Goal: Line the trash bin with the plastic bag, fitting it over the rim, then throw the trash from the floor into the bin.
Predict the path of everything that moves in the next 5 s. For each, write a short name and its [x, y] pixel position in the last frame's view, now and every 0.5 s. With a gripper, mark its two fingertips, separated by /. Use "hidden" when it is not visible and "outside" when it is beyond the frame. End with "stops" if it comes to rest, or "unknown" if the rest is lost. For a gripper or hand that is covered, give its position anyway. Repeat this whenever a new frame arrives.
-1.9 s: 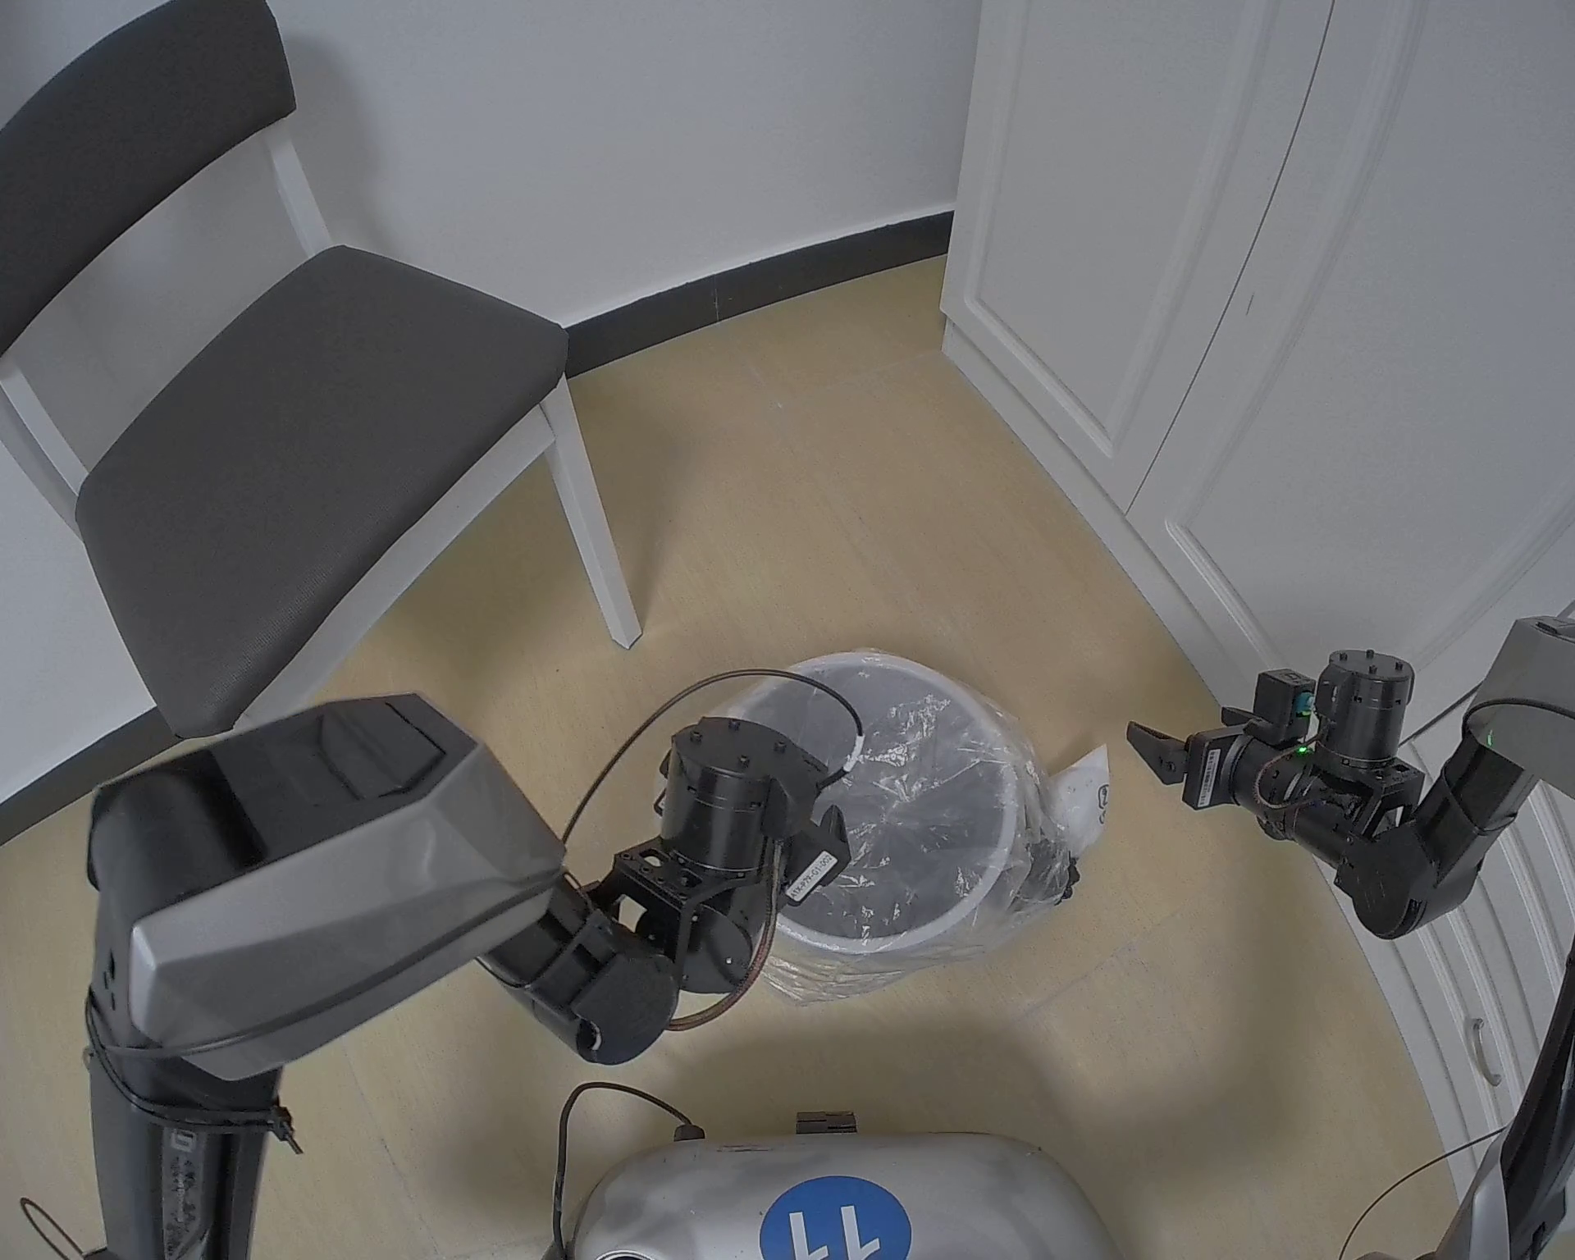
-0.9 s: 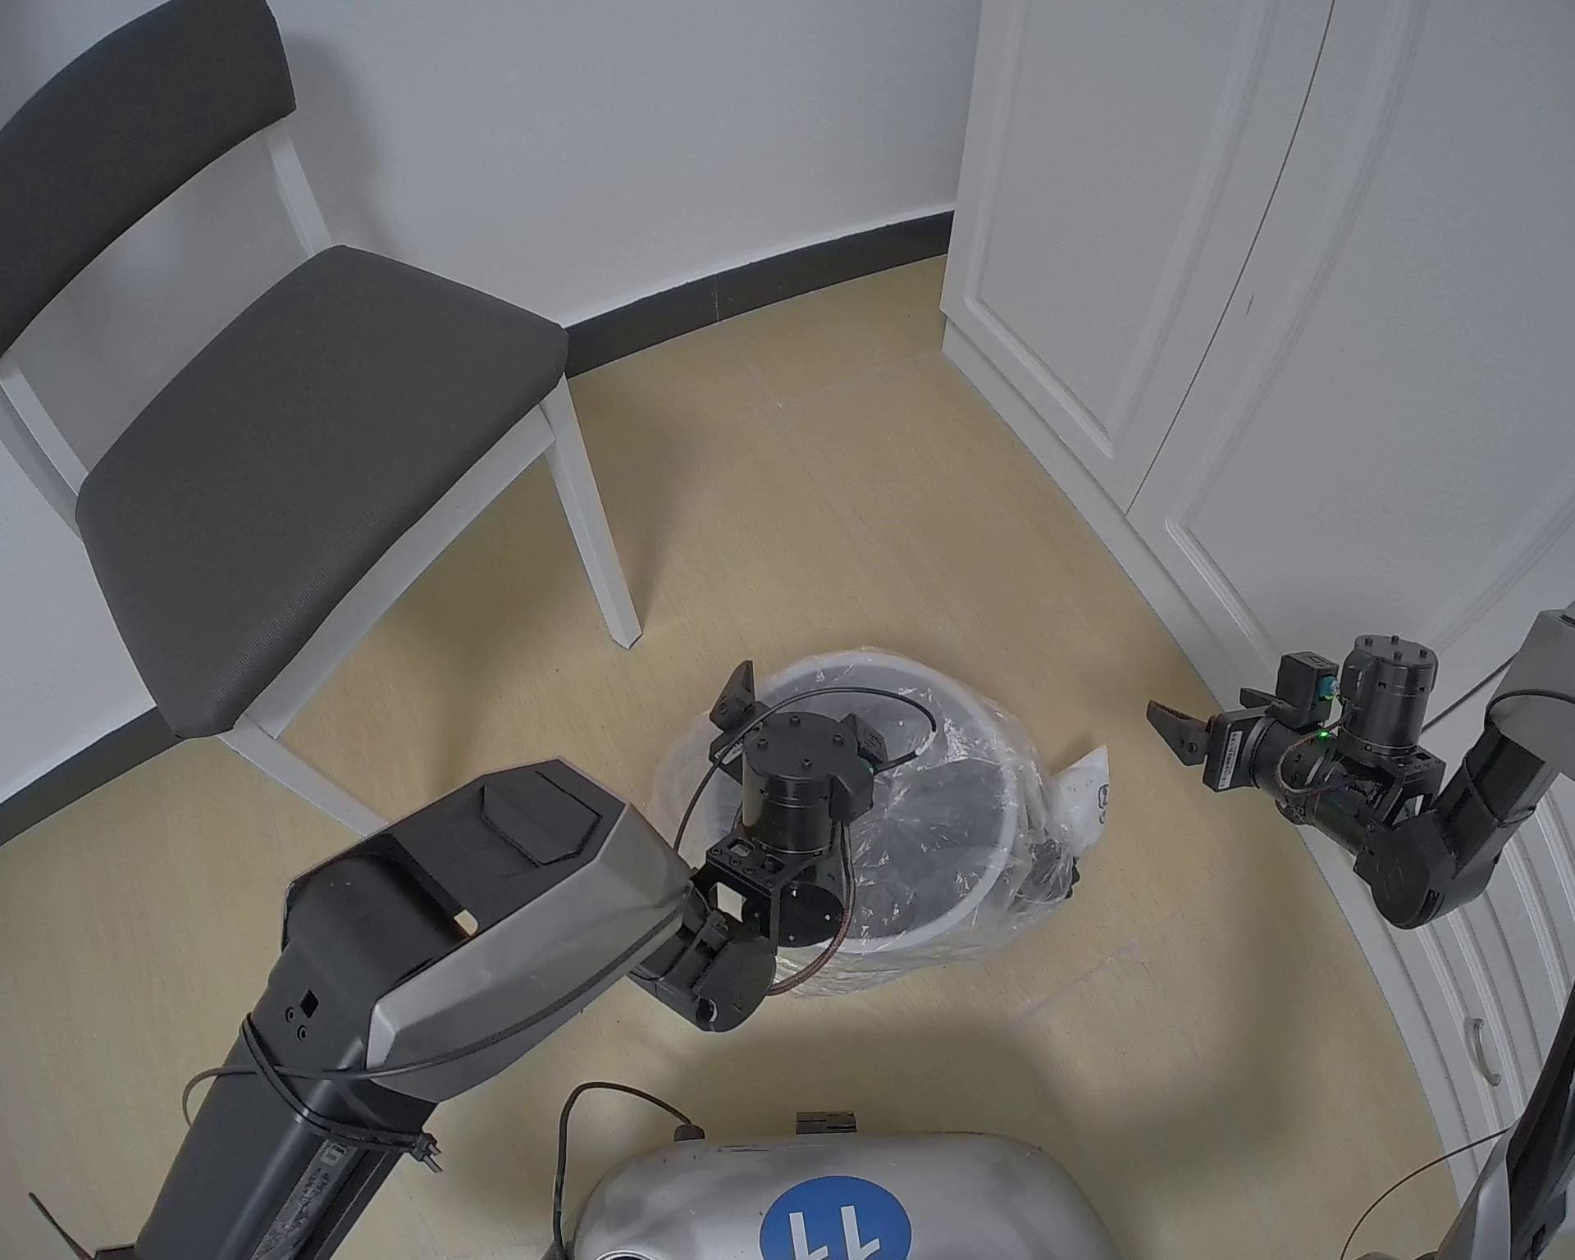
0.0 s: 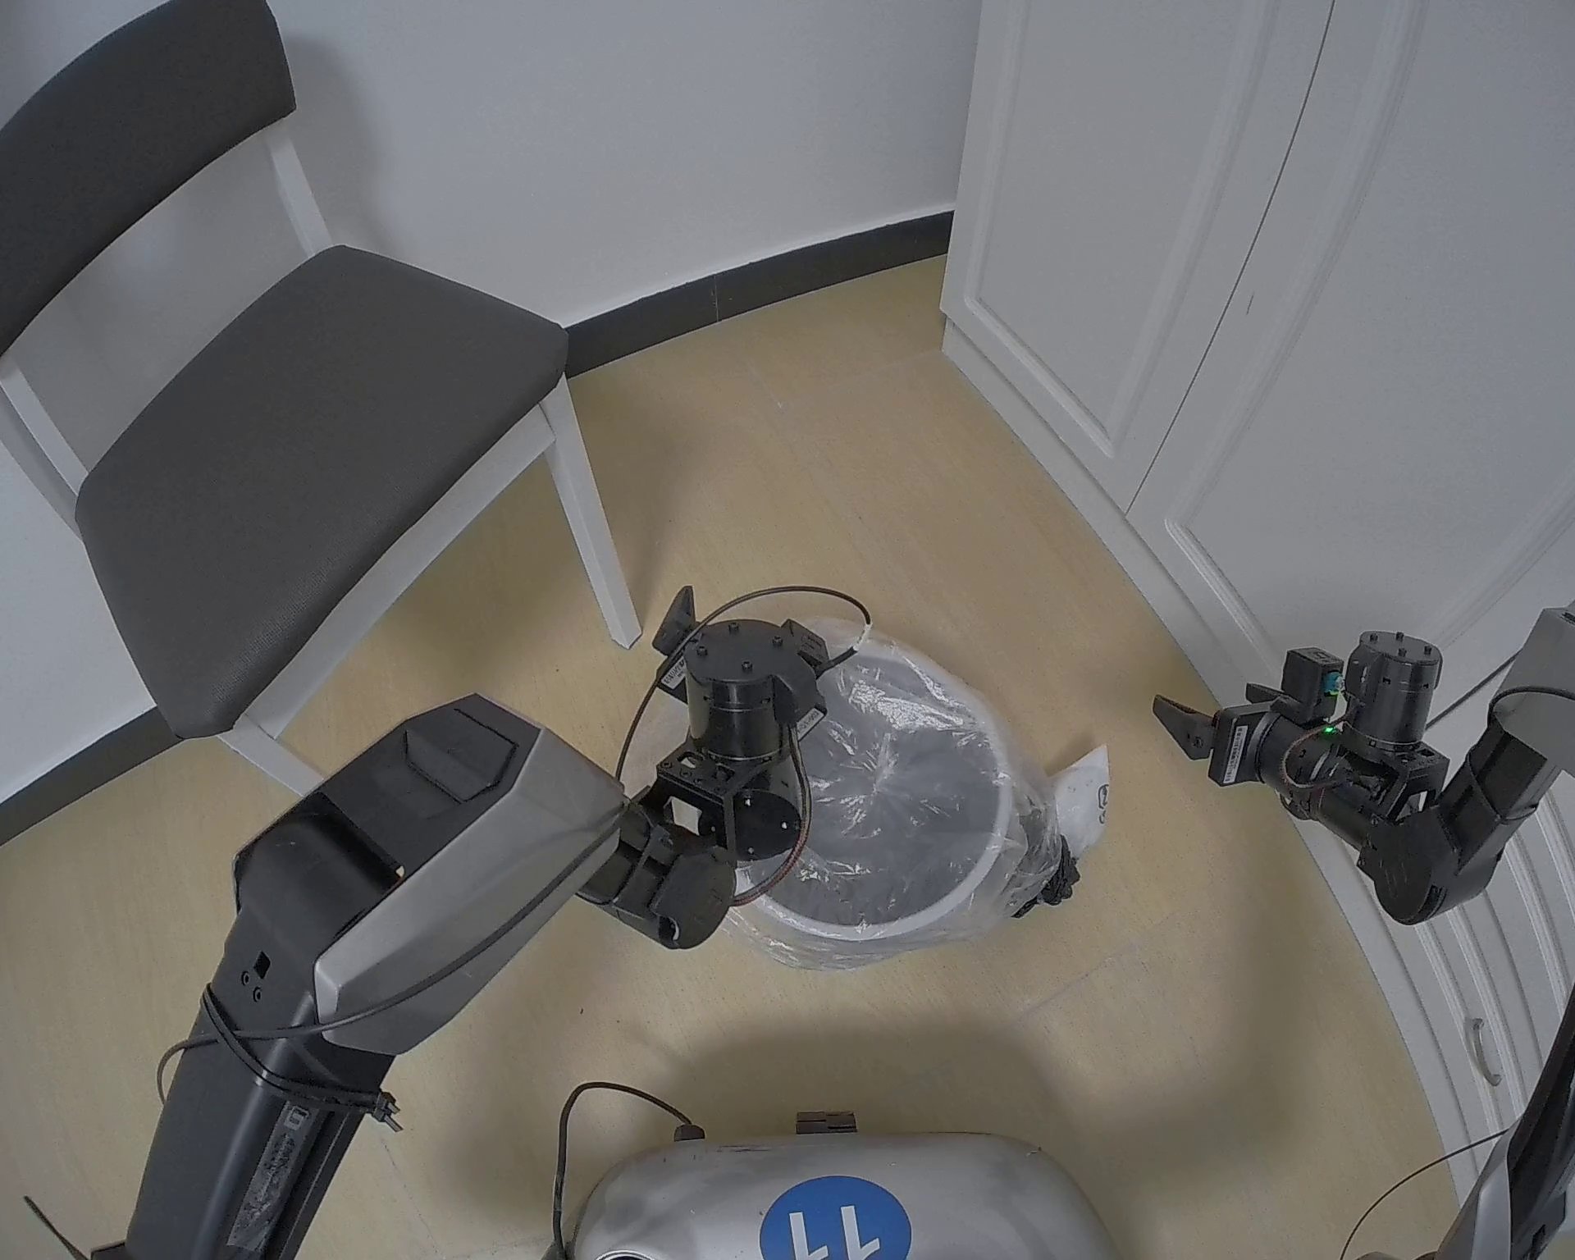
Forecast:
clear plastic bag: [851, 795] [856, 800] [861, 812] [863, 815] [867, 824] stops
robot's left gripper: [686, 602]/[785, 664] [687, 605]/[791, 661] [673, 653]/[783, 724] [640, 639]/[758, 706] [607, 659]/[719, 709] [601, 691]/[711, 731] [571, 668]/[688, 706] [523, 672]/[656, 696] [445, 615]/[581, 629] [434, 599]/[572, 610] [428, 603]/[567, 614]
robot's right gripper: [1161, 703]/[1249, 692] [1162, 704]/[1249, 692] [1162, 705]/[1249, 693] [1164, 706]/[1250, 694] [1168, 704]/[1253, 693] [1166, 713]/[1251, 703] [1152, 729]/[1236, 714] [1102, 756]/[1176, 762] [1100, 781]/[1159, 801] [1077, 772]/[1131, 802] [1068, 785]/[1123, 821]

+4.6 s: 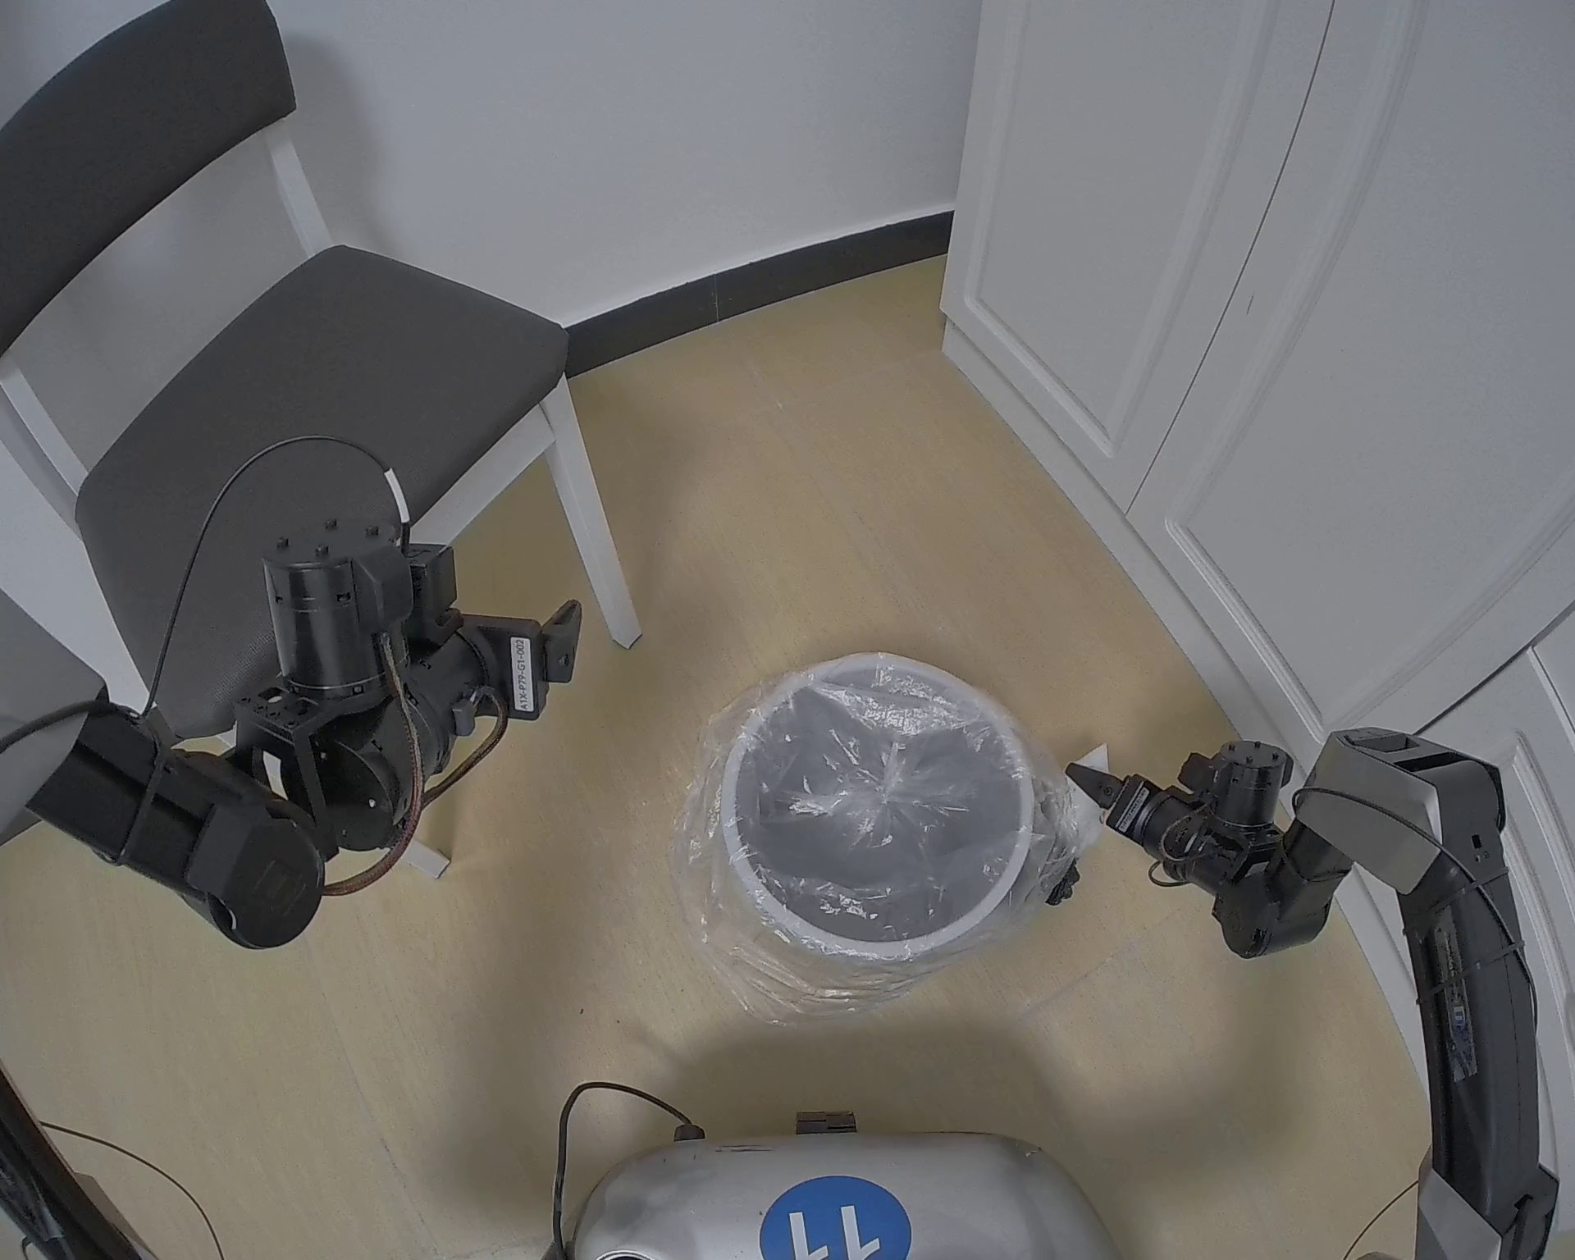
white printed packet: [1073, 802] [1074, 805] [1075, 807] [1075, 810] [1078, 816] [1082, 825] [1138, 767] [1206, 692] [1187, 667] [1036, 716] [943, 744]
crumpled black plastic: [1031, 861] [1033, 864] [1034, 866] [1036, 869] [1042, 869] [1045, 875] [1101, 838] [1170, 789] [1148, 779] [990, 826] [892, 850]
robot's left gripper: [433, 605]/[570, 615] [426, 600]/[565, 610] [414, 589]/[555, 595] [403, 590]/[544, 596] [395, 583]/[537, 587] [380, 587]/[522, 590] [353, 650]/[496, 660] [303, 700]/[447, 712] [265, 666]/[410, 673] [236, 633]/[384, 645] [230, 625]/[381, 642]
robot's right gripper: [1075, 771]/[1128, 804] [1071, 785]/[1120, 817] [1093, 810]/[1096, 812] [1071, 776]/[1120, 801] [1065, 754]/[1124, 787] [1077, 779]/[1089, 786] [1142, 794]/[1146, 797] [1256, 664]/[1262, 664] [1177, 554]/[1185, 554] [1016, 624]/[1024, 623] [918, 710]/[926, 709]

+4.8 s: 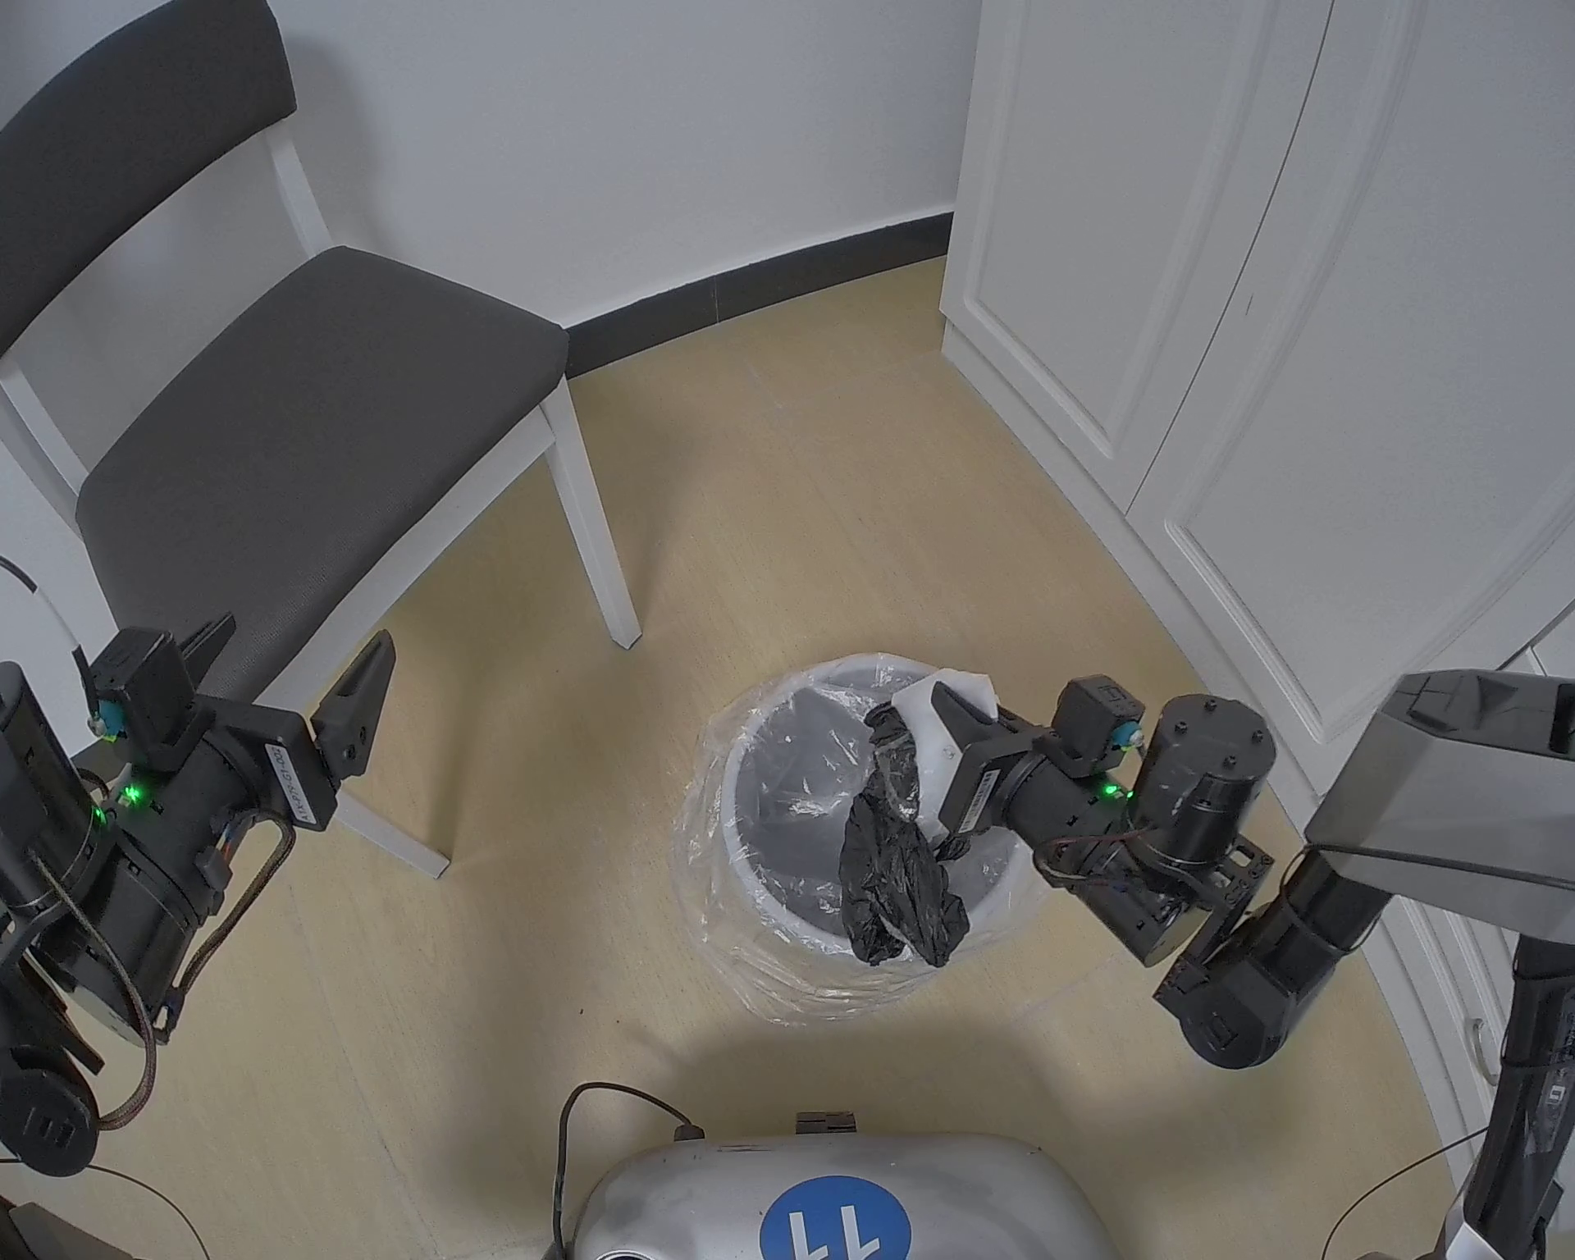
white printed packet: [945, 746] [939, 742] [934, 739] [928, 736] [925, 748] [921, 760] [918, 773] [899, 790] stops
crumpled black plastic: [896, 854] [887, 845] [878, 836] [869, 827] [868, 836] [867, 845] [866, 854] [869, 866] stops
robot's left gripper: [233, 628]/[384, 646] [228, 621]/[378, 638] [228, 621]/[378, 638] [231, 629]/[383, 650] [208, 610]/[363, 641] [222, 623]/[380, 662] [222, 619]/[380, 658] [206, 607]/[368, 655] [231, 638]/[395, 697] [266, 665]/[430, 729] [248, 652]/[407, 698]
robot's right gripper: [940, 692]/[948, 691] [923, 689]/[931, 690] [949, 624]/[957, 626] [925, 687]/[933, 687] [944, 672]/[952, 672] [932, 684]/[940, 684] [906, 725]/[915, 724] [867, 721]/[962, 713] [904, 676]/[1027, 662] [1072, 742]/[1174, 701] [1045, 760]/[1134, 757]

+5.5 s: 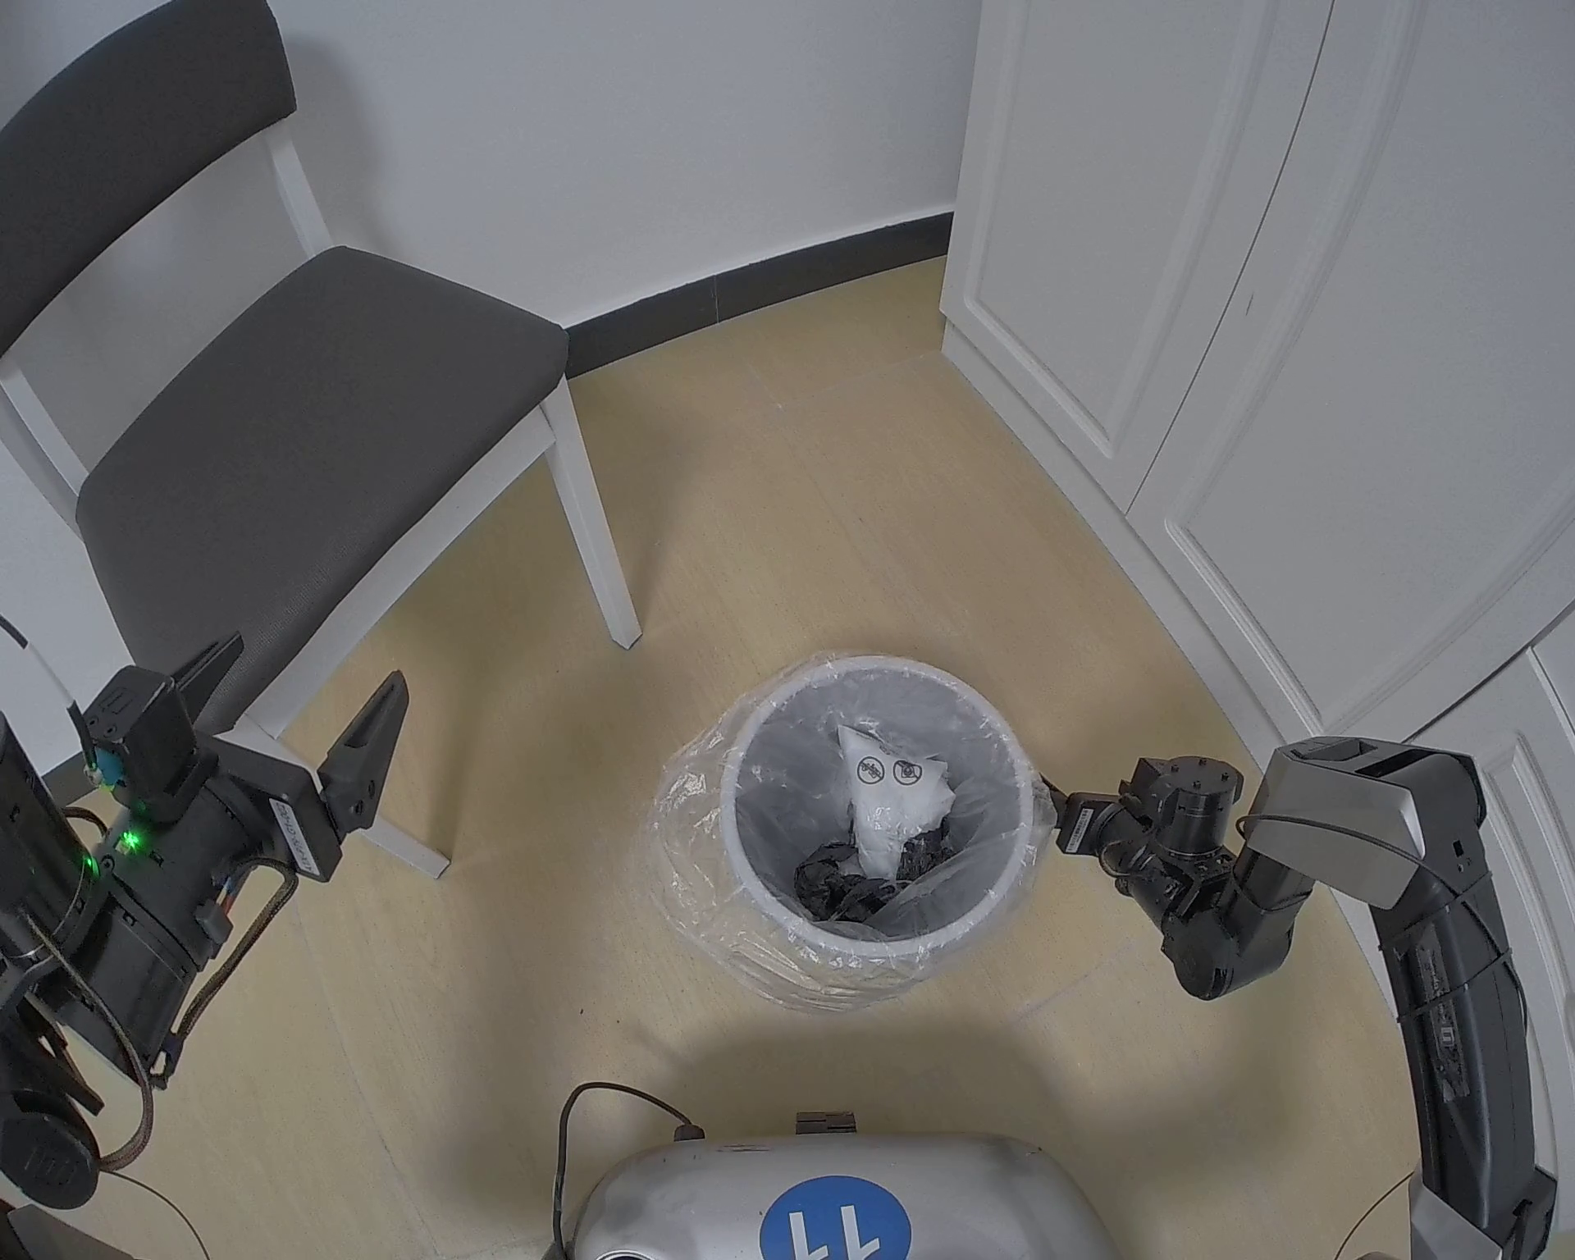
robot's left gripper: [241, 648]/[398, 686] [259, 665]/[415, 706] [303, 715]/[456, 760] [338, 782]/[484, 832] [273, 729]/[414, 757] [107, 645]/[242, 642] outside/[36, 562] outside outside outside outside
robot's right gripper: [1039, 778]/[1122, 786] [1061, 775]/[1153, 763] [1099, 755]/[1196, 723] [1156, 763]/[1257, 705] [1169, 700]/[1276, 659] [1307, 541]/[1415, 546] [1492, 527]/[1573, 566] outside outside outside outside

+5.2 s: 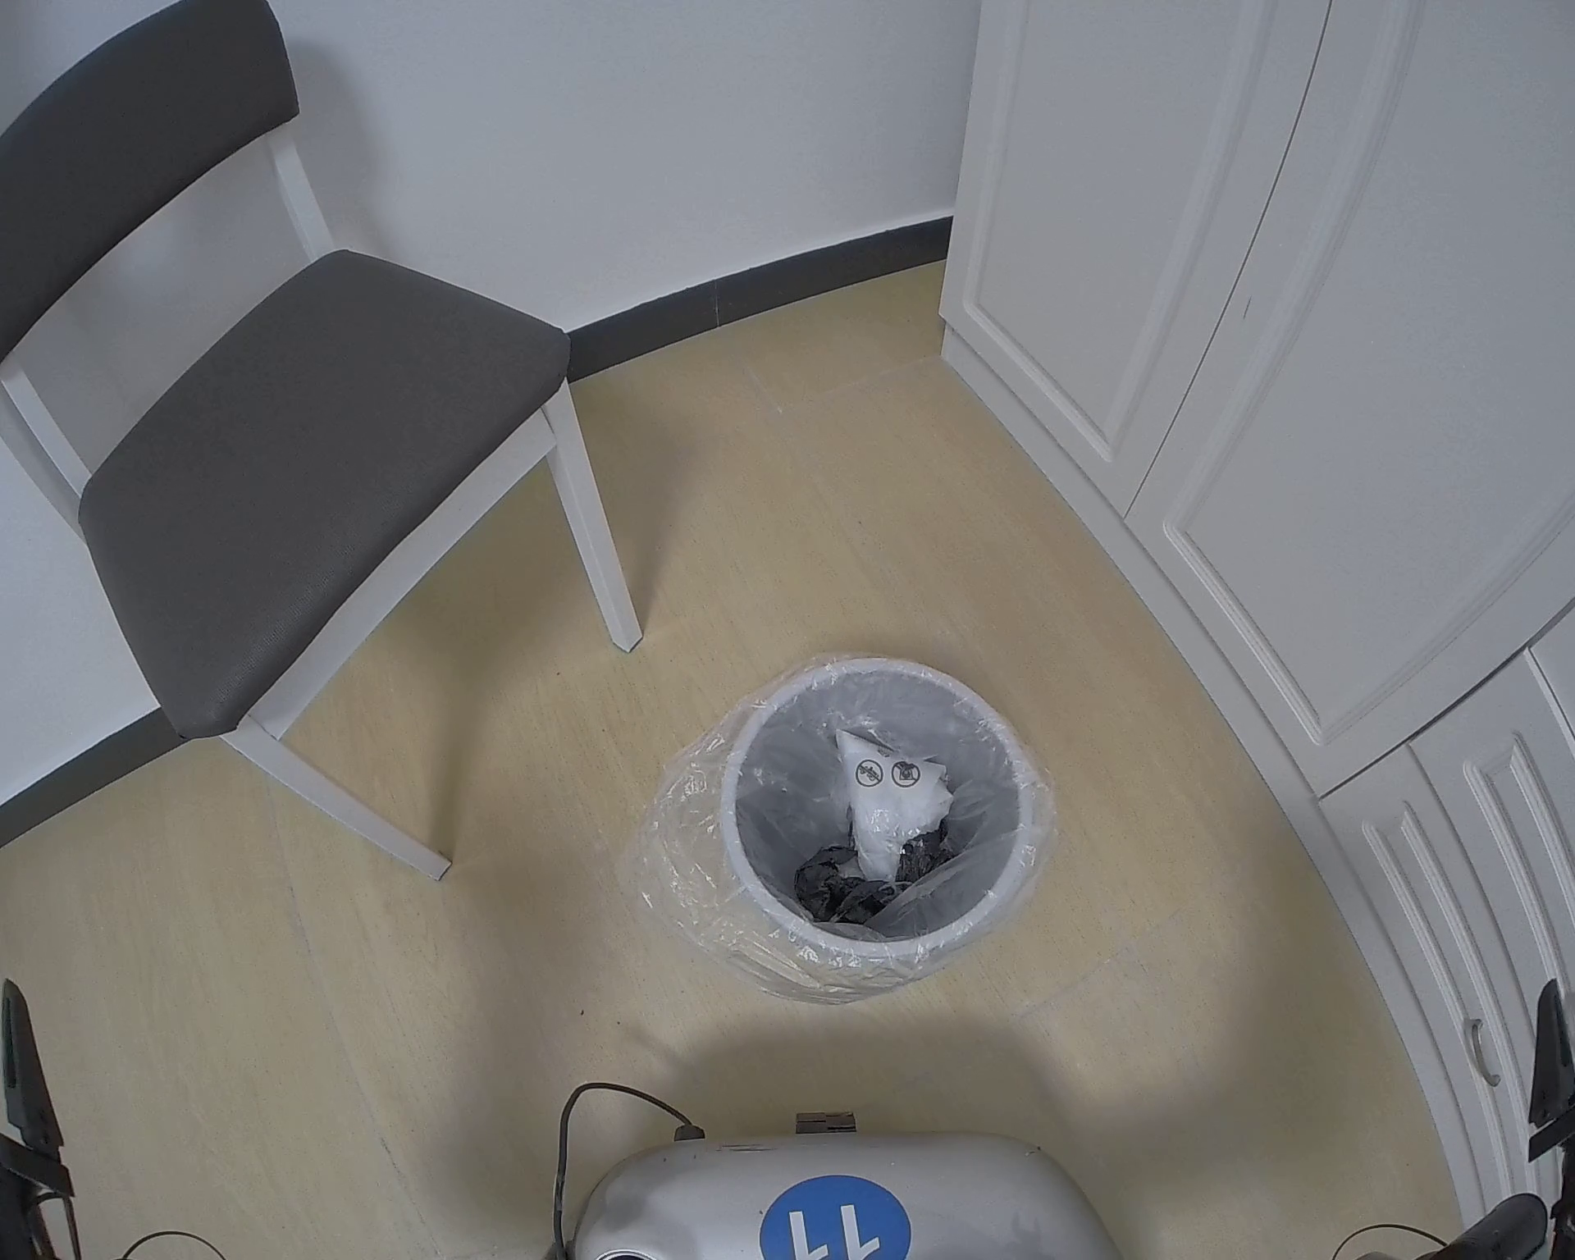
robot's left gripper: outside/[14, 986] outside/[90, 1050] [5, 1033]/[111, 1062] [18, 1041]/[115, 1063] [35, 1046]/[122, 1065] [72, 1056]/[185, 1116] stops
robot's right gripper: [1555, 983]/outside [1540, 1005]/outside [1524, 1016]/outside [1499, 1038]/[1570, 999] [1509, 1028]/outside [1500, 1037]/[1573, 999] [1484, 1055]/[1551, 1007] [1494, 1043]/[1569, 999] [1549, 989]/outside [1503, 1034]/outside [1508, 1029]/outside

